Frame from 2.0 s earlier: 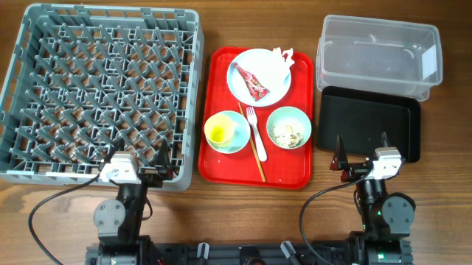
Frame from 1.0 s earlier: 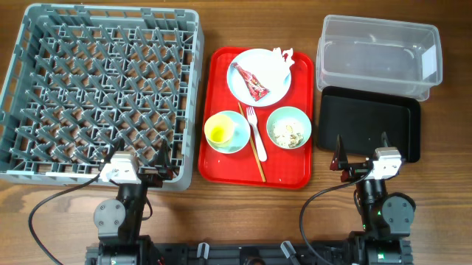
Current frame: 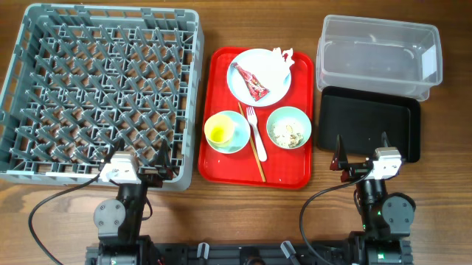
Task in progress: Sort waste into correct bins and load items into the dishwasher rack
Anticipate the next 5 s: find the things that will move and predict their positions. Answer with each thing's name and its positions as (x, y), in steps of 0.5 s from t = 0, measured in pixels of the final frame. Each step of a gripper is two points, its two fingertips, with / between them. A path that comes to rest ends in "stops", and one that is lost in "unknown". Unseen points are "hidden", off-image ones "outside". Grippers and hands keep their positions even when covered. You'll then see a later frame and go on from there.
robot's left gripper: (124, 139)/(163, 140) (126, 141)/(164, 141) (124, 129)/(162, 127) (121, 122)/(159, 117) stops
robot's right gripper: (339, 135)/(381, 133) (339, 136)/(378, 135) (337, 107)/(377, 107) (329, 79)/(366, 79) (310, 84)/(346, 80) (283, 46)/(321, 40) (262, 64)/(292, 62) (262, 72)/(286, 75) (267, 69)/(286, 73) (275, 77)/(278, 78) (309, 44)/(309, 44)

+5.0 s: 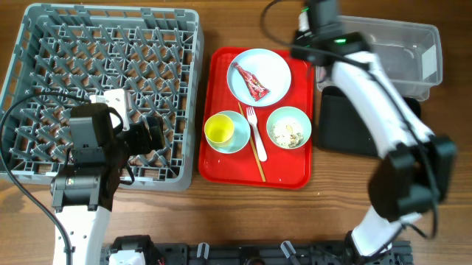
red wrapper: (251, 82) (251, 82) (251, 82) (251, 82) (256, 81) (274, 76) (301, 70) (327, 65) (337, 63) stops
robot's right gripper: (309, 44)/(309, 44) (331, 27)/(364, 42) (245, 69)/(277, 61) (242, 91)/(269, 85) (256, 90)/(260, 90) (301, 51)/(301, 51) (329, 33)/(360, 50) (294, 88)/(326, 95) (260, 124)/(281, 124) (262, 129)/(275, 130) (269, 129)/(270, 129)

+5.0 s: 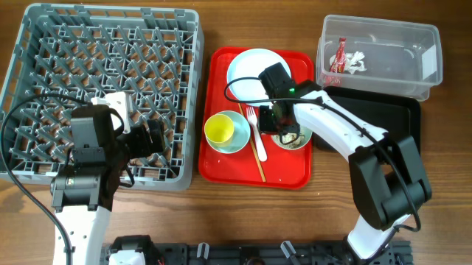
green bowl: (288, 127) (304, 110) (323, 105) (344, 109) (362, 101) (365, 95) (326, 95) (293, 86) (275, 67) (271, 61) (258, 78)
rice and food scraps: (288, 133) (305, 116) (327, 113) (348, 123) (355, 124) (360, 125) stops
robot's right gripper: (269, 129)/(270, 129) (272, 105)/(273, 105) (315, 96)/(316, 96) (346, 102)/(346, 102) (375, 90)/(375, 90) (377, 81)/(377, 82) (329, 84)/(329, 85) (287, 71)/(287, 71) (268, 51)/(268, 51) (257, 74)/(258, 74) (244, 87)/(254, 84)

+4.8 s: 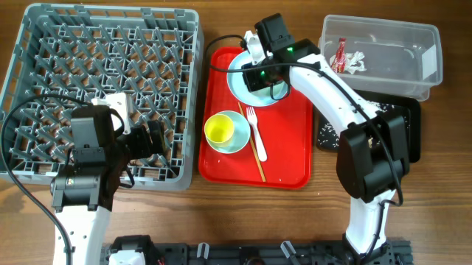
yellow cup: (219, 130) (219, 130) (219, 130) (221, 126) (229, 117) (231, 96) (229, 76) (223, 83) (219, 87) (219, 88) (212, 87)
robot's left gripper: (122, 131)/(161, 126) (122, 131)/(161, 126) (122, 131)/(161, 126) (122, 131)/(161, 126) (124, 131)/(162, 126) (156, 104)/(186, 103) (195, 80)/(206, 99) (202, 78)/(207, 106) (217, 85)/(219, 113) (217, 83)/(219, 107) (216, 84)/(218, 103)
robot's right gripper: (246, 81)/(249, 80) (246, 101)/(259, 98) (229, 121)/(243, 117) (233, 129)/(239, 128) (239, 129)/(239, 129) (262, 78)/(262, 78) (242, 77)/(242, 77) (233, 86)/(233, 86) (231, 88)/(231, 88) stops

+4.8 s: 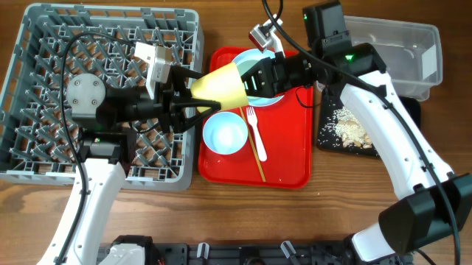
yellow cup: (219, 88) (201, 85) (182, 83) (158, 88) (122, 117) (124, 127) (125, 135) (127, 135) hidden (127, 135) (127, 135)
light blue bowl: (225, 133) (225, 133) (225, 133) (225, 133) (225, 133) (225, 133) (225, 133) (225, 133) (225, 133) (221, 125) (210, 104)
robot's left gripper: (217, 83)/(218, 105) (216, 84)/(218, 101) (192, 83)/(196, 91) (145, 99)/(158, 95) (110, 136)/(126, 126) (108, 145)/(125, 135) (109, 146)/(139, 126) (117, 105)/(152, 91) (220, 110)/(248, 115) (241, 139)/(252, 144) (242, 139)/(242, 139)
robot's right gripper: (230, 90)/(230, 90) (229, 88)/(231, 90) (259, 73)/(266, 77) (302, 92)/(313, 96) (354, 101)/(369, 106) (354, 100)/(371, 105) (350, 99)/(375, 106) (344, 96)/(383, 107) stops

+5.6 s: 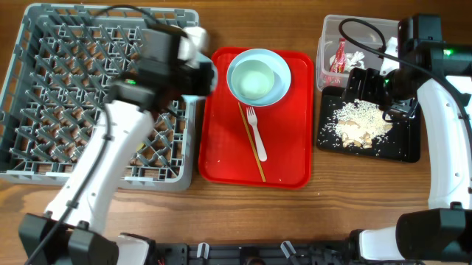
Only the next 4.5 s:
light blue bowl: (197, 78) (160, 57) (145, 59) (135, 63) (128, 67) stops
robot's left gripper: (211, 73)/(211, 73) (163, 49)/(163, 49) (145, 53)/(145, 53) (129, 56)/(129, 54) (112, 71)/(115, 55) (90, 83)/(94, 64) (70, 68)/(88, 49) (180, 47)/(215, 50) (251, 64)/(281, 82) (252, 93)/(260, 98)

